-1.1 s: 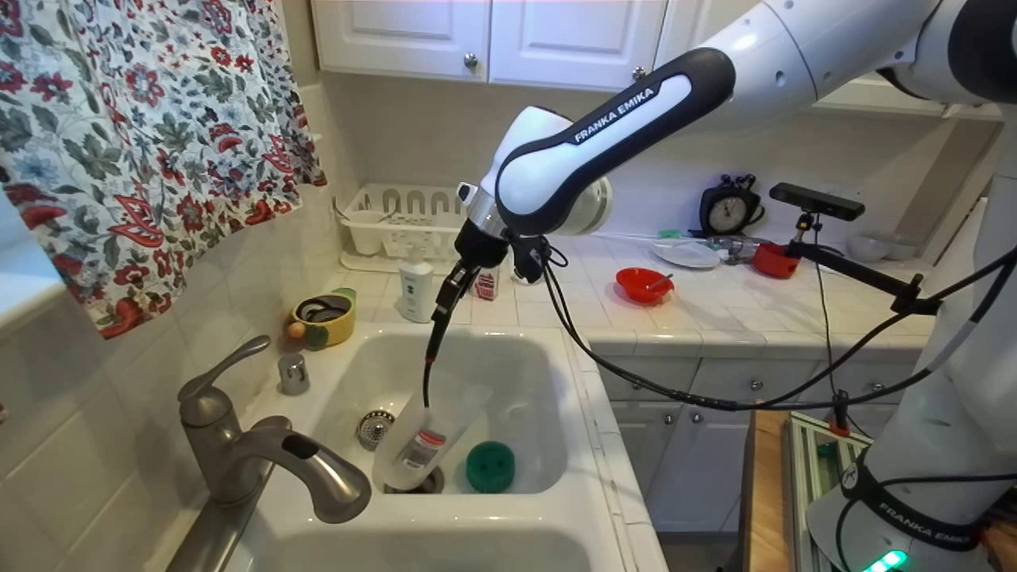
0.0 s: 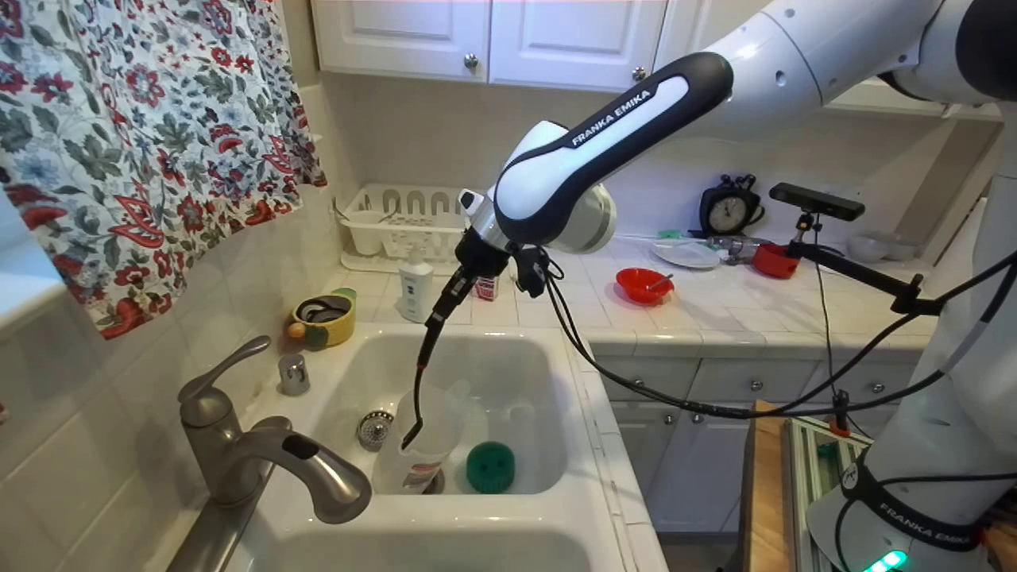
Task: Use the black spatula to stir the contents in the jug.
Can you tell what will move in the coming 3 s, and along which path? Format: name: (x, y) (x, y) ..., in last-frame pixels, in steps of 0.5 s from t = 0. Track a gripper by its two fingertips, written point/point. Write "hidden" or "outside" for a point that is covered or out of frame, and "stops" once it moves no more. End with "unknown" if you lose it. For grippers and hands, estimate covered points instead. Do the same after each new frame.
black spatula: (418, 384) (410, 378) (411, 377) (419, 388) (441, 399) (472, 403) (504, 407)
clear plastic jug: (416, 443) (398, 445) (395, 445) (396, 446) (405, 448) (421, 451) (438, 453)
gripper: (437, 319)/(431, 328) (428, 310)/(422, 317) (429, 308)/(423, 316) (437, 327)/(431, 335) (440, 349)/(434, 358) (445, 326)/(435, 342) (504, 264)/(494, 287)

